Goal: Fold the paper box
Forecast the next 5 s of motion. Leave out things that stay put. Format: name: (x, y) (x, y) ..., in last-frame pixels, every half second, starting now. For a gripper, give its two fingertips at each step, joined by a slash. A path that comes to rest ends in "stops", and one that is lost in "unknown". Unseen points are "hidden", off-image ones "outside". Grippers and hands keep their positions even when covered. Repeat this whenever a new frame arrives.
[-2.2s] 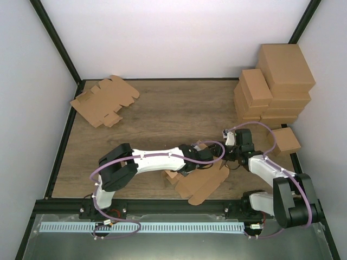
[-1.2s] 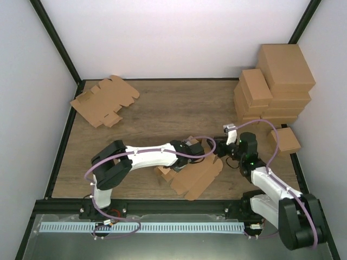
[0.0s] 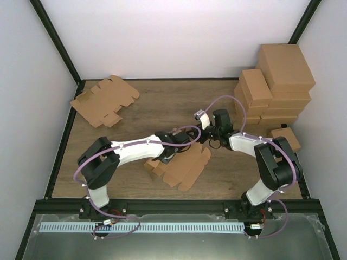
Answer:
brown cardboard box blank: (179, 159) (181, 161) (182, 162) (183, 163) (184, 164) (185, 165) (186, 166) (185, 168) stops
robot's left gripper: (157, 148)/(162, 153) (159, 149)/(164, 154) (160, 149)/(165, 155) (162, 150)/(167, 155) (162, 150)/(167, 156) stops
robot's right gripper: (186, 133)/(192, 129) (187, 139)/(192, 136) (187, 144)/(191, 139) (193, 143)/(198, 138) (195, 134)/(199, 132) (194, 128)/(197, 127) (194, 138)/(196, 136) (192, 144)/(194, 141) (189, 149)/(191, 144) (186, 151)/(190, 146) (185, 148)/(188, 144)

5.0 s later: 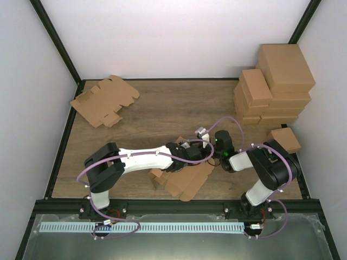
brown cardboard box blank: (183, 168) (182, 169) (181, 168) (180, 169) (180, 170) (178, 170) (176, 169) (175, 168) stops
robot's left gripper: (164, 151)/(169, 157) (167, 150)/(175, 160) (168, 130)/(184, 138) (171, 133)/(182, 137) (177, 137)/(185, 140) (179, 138)/(186, 141) (178, 139)/(185, 140) (177, 140)/(185, 141) (176, 141)/(183, 142) stops
robot's right gripper: (184, 148)/(188, 144) (185, 145)/(188, 143) (187, 145)/(188, 143) (185, 146)/(187, 144) (185, 146)/(187, 144) (185, 146)/(187, 144) (185, 144)/(187, 143) (185, 146)/(189, 143) (186, 144)/(188, 143) (185, 142)/(189, 140) (185, 140)/(186, 140)

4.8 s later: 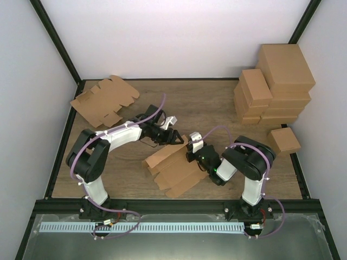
brown cardboard box blank: (175, 166) (175, 166) (175, 163) (175, 162) (171, 158) (174, 155) (180, 139) (183, 130) (181, 128) (176, 133) (171, 143)
robot's left gripper: (175, 143)/(183, 142) (173, 142)/(184, 142) (167, 132)/(181, 134) (152, 132)/(168, 136) (148, 137)/(165, 140) (144, 130)/(161, 133) (135, 117)/(155, 117) (148, 141)/(162, 137) (168, 136)/(169, 136) (162, 133)/(162, 133) (156, 141)/(159, 142)
robot's right gripper: (185, 140)/(186, 140) (184, 140)/(187, 138) (186, 140)/(188, 139) (183, 142)/(189, 138) (181, 135)/(182, 134) (185, 135)/(185, 134) (201, 127)/(201, 127) (206, 122)/(206, 122) (206, 123)/(207, 123) (193, 137)/(203, 141) (189, 146)/(199, 146)

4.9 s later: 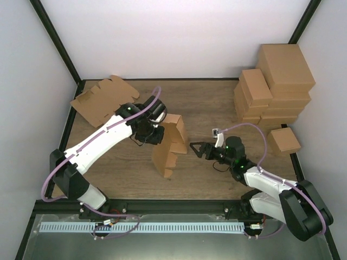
brown cardboard box blank: (170, 143) (173, 143) (175, 142) (173, 143) (168, 144) (164, 145) (172, 146) (177, 142) (181, 139) (181, 138) (184, 138)
robot's left gripper: (156, 140)/(158, 141) (158, 140)/(169, 142) (159, 142)/(171, 143) (160, 137)/(175, 139) (138, 123)/(150, 120) (141, 136)/(147, 131) (156, 139)/(162, 136) (168, 135)/(174, 134) (174, 127)/(180, 126) stops
robot's right gripper: (191, 144)/(201, 145) (186, 133)/(196, 134) (187, 123)/(197, 125) (187, 124)/(197, 127) (186, 126)/(196, 129) (184, 128)/(193, 130) (183, 130)/(193, 131) (189, 135)/(198, 137) (193, 129)/(200, 127) (181, 128)/(188, 121) (186, 122)/(191, 118)

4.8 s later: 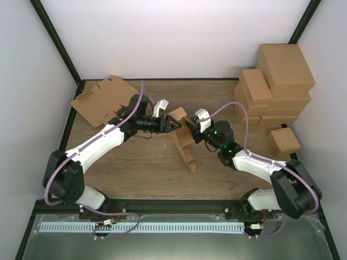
brown cardboard box blank: (182, 137) (187, 138) (190, 140) (193, 143) (192, 146) (191, 149) stops
robot's left gripper: (174, 127)/(181, 126) (175, 125)/(182, 124) (170, 123)/(178, 123) (163, 142)/(172, 140) (170, 138)/(178, 135) (175, 138)/(183, 133) (177, 133)/(184, 129) (178, 139)/(185, 135) stops
robot's right gripper: (186, 122)/(191, 119) (186, 122)/(189, 120) (193, 123)/(193, 123) (201, 129)/(201, 129) (200, 133)/(201, 133) (201, 135)/(202, 135) (200, 130)/(201, 130) (200, 139)/(202, 139) (194, 143)/(208, 141) (206, 141)/(215, 139) (204, 138)/(209, 137)

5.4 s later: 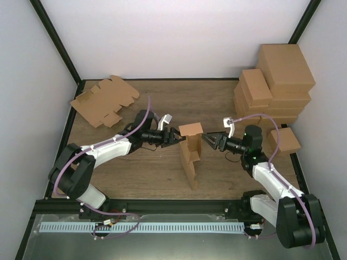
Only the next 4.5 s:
robot's left gripper: (179, 141)/(185, 138) (179, 142)/(186, 139) (180, 142)/(187, 139) (180, 141)/(187, 139) (174, 141)/(183, 139) (169, 126)/(181, 125) (175, 125)/(186, 124) (177, 128)/(187, 127) (178, 131)/(188, 130) (179, 133)/(188, 132)
robot's right gripper: (203, 136)/(207, 134) (202, 134)/(207, 133) (200, 130)/(205, 129) (200, 132)/(204, 131) (200, 133)/(204, 132) (200, 133)/(205, 131) (201, 133)/(206, 131) (206, 131)/(213, 128) (199, 136)/(205, 132) (199, 135)/(207, 132)

